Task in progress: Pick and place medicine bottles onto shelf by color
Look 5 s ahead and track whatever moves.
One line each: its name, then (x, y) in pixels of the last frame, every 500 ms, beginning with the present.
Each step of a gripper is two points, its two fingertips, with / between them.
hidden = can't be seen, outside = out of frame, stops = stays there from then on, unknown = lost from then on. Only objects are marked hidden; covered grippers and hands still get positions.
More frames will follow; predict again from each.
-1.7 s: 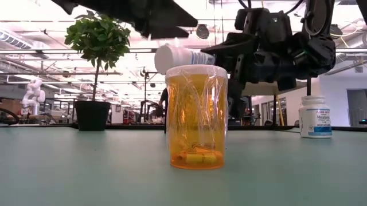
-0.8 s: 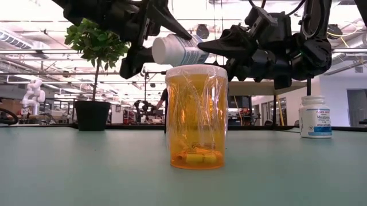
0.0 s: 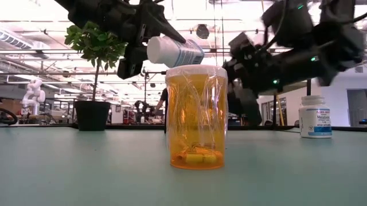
white melatonin bottle: (175, 53) (184, 42) (192, 32) (195, 24) (197, 17) (198, 16) (201, 14) (210, 19) (214, 56) (213, 63) (211, 57)
robot's left gripper: (177, 60)/(183, 44) (188, 54)/(194, 38) (195, 39)/(199, 22) (196, 38)/(200, 22) (199, 26)/(202, 8) (199, 28)/(202, 4) (201, 17)/outside (202, 1)/outside (198, 11)/(193, 4) (212, 41)/(209, 35) (212, 48)/(211, 43)
robot's right gripper: (199, 105)/(200, 89) (207, 75)/(208, 51) (201, 49)/(204, 26) (203, 42)/(205, 21) (197, 34)/(200, 17) (198, 30)/(202, 15) (204, 23)/(210, 11) (211, 28)/(218, 20) (220, 58)/(217, 62) (220, 60)/(216, 65) (220, 52)/(215, 58)

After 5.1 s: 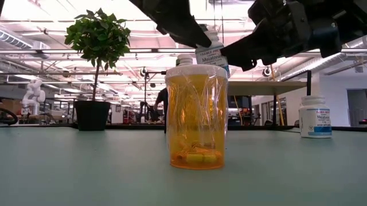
white melatonin bottle: (211, 56) (200, 69) (212, 49) (214, 56) (209, 68) stops
robot's left gripper: (211, 49)/(210, 45) (198, 60)/(198, 57) (209, 37)/(211, 34) (218, 52)/(220, 51) (208, 63)/(210, 62) (206, 65)/(207, 63) (204, 65)/(206, 64) (208, 63)/(210, 61) (207, 63)/(209, 62) (207, 63)/(210, 62) (205, 46)/(209, 46)
robot's right gripper: (220, 51)/(215, 58) (218, 61)/(219, 70) (255, 69)/(253, 79) (260, 70)/(257, 79) (261, 73)/(258, 82) (261, 73)/(258, 82) (261, 73)/(258, 82) (261, 72)/(258, 81) (263, 66)/(257, 76) (259, 56)/(255, 67) (246, 48)/(242, 54)

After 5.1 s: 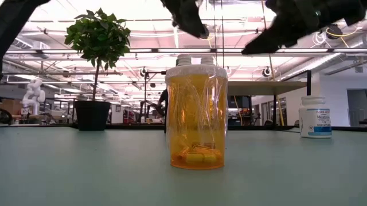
robot's left gripper: (201, 38)/(206, 36) (210, 46)/(211, 41) (198, 63)/(200, 58) (183, 85)/(186, 81) (182, 98)/(189, 93) (186, 114)/(194, 112) (192, 107)/(200, 105) (194, 105)/(201, 103) (193, 105)/(201, 103) (193, 106)/(200, 104) (190, 110)/(196, 110)
robot's right gripper: (245, 46)/(242, 52) (294, 56)/(279, 65) (311, 75)/(294, 80) (312, 87)/(297, 93) (317, 85)/(301, 89) (323, 98)/(305, 101) (310, 100)/(299, 100) (327, 99)/(316, 98) (312, 98)/(310, 104) (335, 99)/(317, 102) (354, 116)/(334, 123)

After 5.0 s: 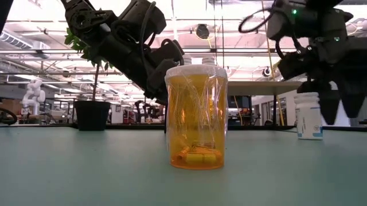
white melatonin bottle: (309, 117) (282, 117) (269, 116) (246, 116) (246, 116) (247, 109) (241, 80) (233, 63) (227, 74) (224, 75) (224, 75)
robot's left gripper: (190, 110)/(196, 110) (190, 110)/(196, 110) (198, 99)/(204, 97) (198, 99)/(203, 98) (194, 104)/(198, 105) (193, 104)/(198, 105) (193, 104)/(199, 104) (196, 101)/(201, 100) stops
robot's right gripper: (354, 116)/(334, 123) (318, 108)/(300, 116) (288, 123)/(271, 119) (234, 123)/(229, 125) (243, 91)/(233, 97) (243, 96)/(237, 99) (237, 52)/(233, 58) (230, 44)/(230, 45) (224, 68)/(225, 69) (221, 69)/(222, 72) (221, 60)/(222, 63)

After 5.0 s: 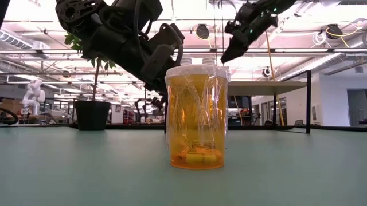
orange pill bottle: (197, 117) (197, 117) (197, 117) (197, 117) (196, 116) (206, 101) (225, 60) (229, 43) (228, 68) (228, 75) (228, 75)
robot's left gripper: (197, 100)/(202, 99) (173, 74)/(178, 70) (173, 79)/(176, 76) (173, 87)/(179, 85) (172, 88)/(179, 86) (172, 89)/(178, 87) (170, 90)/(176, 89) (170, 91)/(175, 91) (170, 91)/(175, 91) (168, 93)/(173, 93) (168, 93)/(173, 93)
robot's right gripper: (221, 60)/(222, 63) (229, 35)/(226, 42) (254, 35)/(238, 51) (240, 40)/(198, 65) (216, 73)/(168, 95) (204, 72)/(172, 88) (229, 19)/(211, 33) (232, 35)/(232, 36) (226, 65)/(228, 69) (224, 66)/(227, 70) (224, 59)/(227, 63)

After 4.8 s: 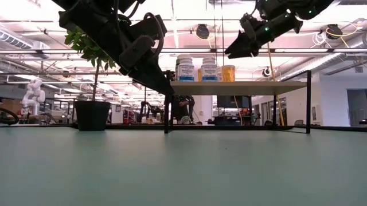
robot's left gripper: (168, 93)/(173, 93) (168, 93)/(173, 93) (168, 93)/(173, 93) (168, 93)/(173, 93) (168, 93)/(173, 93) (180, 99)/(189, 99) (159, 92)/(169, 94) (23, 83)/(5, 66) outside outside outside
robot's right gripper: (225, 53)/(228, 58) (221, 64)/(222, 65) (225, 74)/(225, 74) (225, 64)/(225, 64) (232, 56)/(232, 56) (234, 68)/(234, 68) (229, 78)/(229, 78) (236, 53)/(236, 53) (239, 31)/(232, 38) (213, 43)/(204, 50) (208, 43)/(200, 49)

